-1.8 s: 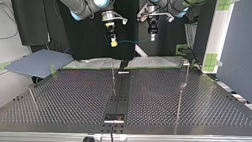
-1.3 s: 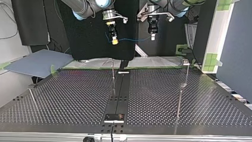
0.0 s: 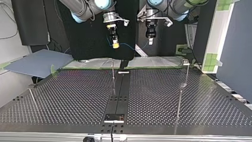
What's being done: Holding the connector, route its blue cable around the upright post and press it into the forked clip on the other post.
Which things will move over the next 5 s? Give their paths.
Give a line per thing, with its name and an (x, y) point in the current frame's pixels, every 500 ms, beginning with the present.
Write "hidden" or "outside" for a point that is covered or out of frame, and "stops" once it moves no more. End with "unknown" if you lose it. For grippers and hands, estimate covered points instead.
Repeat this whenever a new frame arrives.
blue cable: (135, 49) (137, 53) (140, 58) (144, 62) (151, 66) (159, 74) (163, 83) (166, 92) (170, 100) (174, 108) (177, 115)
robot's left gripper: (150, 43) (154, 53) (162, 61) (172, 64) (182, 68) (201, 81) (201, 90) (202, 99) (207, 109) (219, 124) (229, 140)
robot's right gripper: (116, 45) (115, 49) (112, 56) (110, 62) (115, 63) (117, 71) (122, 80) (123, 92) (126, 96) (129, 99) (125, 97)

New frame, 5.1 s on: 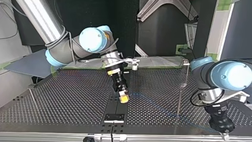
blue cable: (178, 116) (175, 111) (172, 105) (169, 102) (165, 101) (164, 100) (162, 98) (158, 96) (154, 95) (152, 90) (150, 84)
robot's left gripper: (227, 138) (214, 126) (210, 120) (203, 113) (195, 108) (189, 106) (191, 104) (187, 102) stops
robot's right gripper: (125, 97) (125, 96) (124, 92) (122, 90) (118, 88) (117, 85) (112, 80) (99, 77) (92, 71) (91, 61) (93, 49)

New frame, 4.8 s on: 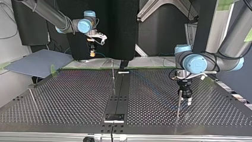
blue cable: (152, 86) (148, 82) (147, 80) (146, 79) (145, 77) (145, 76) (147, 75) (148, 73) (150, 72) stops
robot's right gripper: (93, 53) (91, 45) (89, 43) (88, 45) (89, 42) (92, 41) (92, 46) (90, 44) (87, 49) (83, 55) (85, 57)

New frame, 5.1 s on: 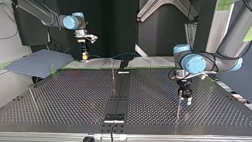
robot's left gripper: (186, 101) (187, 101) (187, 102) (187, 102) (186, 101) (188, 99) (187, 93) (187, 84) (187, 76) (186, 74) (184, 69)
robot's right gripper: (85, 57) (90, 54) stops

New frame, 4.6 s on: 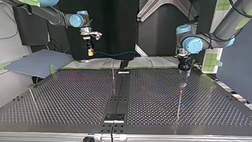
robot's left gripper: (185, 73) (183, 68) (181, 68) (182, 67) (178, 64) (186, 65) (200, 75) (218, 84) (230, 92) (234, 99) (220, 105)

